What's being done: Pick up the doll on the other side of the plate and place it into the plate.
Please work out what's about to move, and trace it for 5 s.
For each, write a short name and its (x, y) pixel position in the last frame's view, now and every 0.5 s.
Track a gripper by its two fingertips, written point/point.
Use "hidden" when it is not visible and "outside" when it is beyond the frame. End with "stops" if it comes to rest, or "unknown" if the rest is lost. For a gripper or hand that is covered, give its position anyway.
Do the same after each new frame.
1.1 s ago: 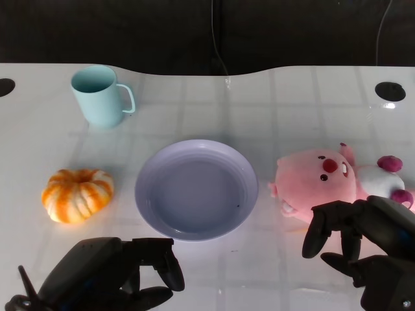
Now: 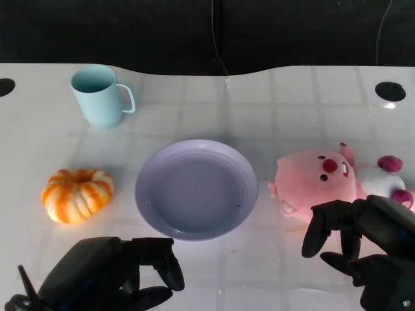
pink plush doll: (341, 187) (341, 187) (341, 187) (341, 187) (341, 187) (340, 185) (336, 177) (334, 170) (334, 170) (318, 157) (280, 120)
left gripper: (171, 293)/(180, 289) (171, 293)/(180, 289) (169, 292)/(178, 288) (173, 295)/(182, 292) (177, 298)/(186, 295) (180, 301)/(189, 297) (180, 303)/(190, 299) (183, 304)/(192, 300) (183, 301)/(192, 297) (182, 301)/(191, 299) (185, 309)/(195, 308)
right gripper: (321, 255)/(307, 255) (320, 249)/(302, 237) (319, 236)/(292, 192) (338, 226)/(315, 171) (357, 216)/(338, 151) (366, 208)/(350, 144) (360, 199)/(347, 154) (359, 189)/(346, 151) (361, 189)/(346, 149) (344, 177)/(331, 133) (309, 143)/(296, 95)

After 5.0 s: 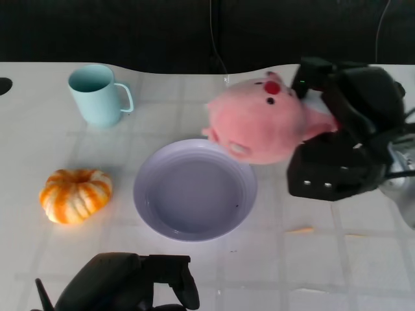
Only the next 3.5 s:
pink plush doll: (280, 120) (209, 148) (196, 174) stops
left gripper: (185, 309)/(195, 308) (188, 310)/(198, 309) (190, 310)/(201, 310) (192, 310)/(203, 310) (197, 308)/(207, 308) (194, 304)/(204, 302) (181, 304)/(190, 302) (178, 307)/(187, 305)
right gripper: (309, 143)/(296, 95) (241, 160)/(224, 122) (235, 173)/(203, 131) (249, 177)/(215, 119) (288, 194)/(259, 137) (330, 227)/(304, 208) (341, 258)/(321, 270) (340, 259)/(326, 270)

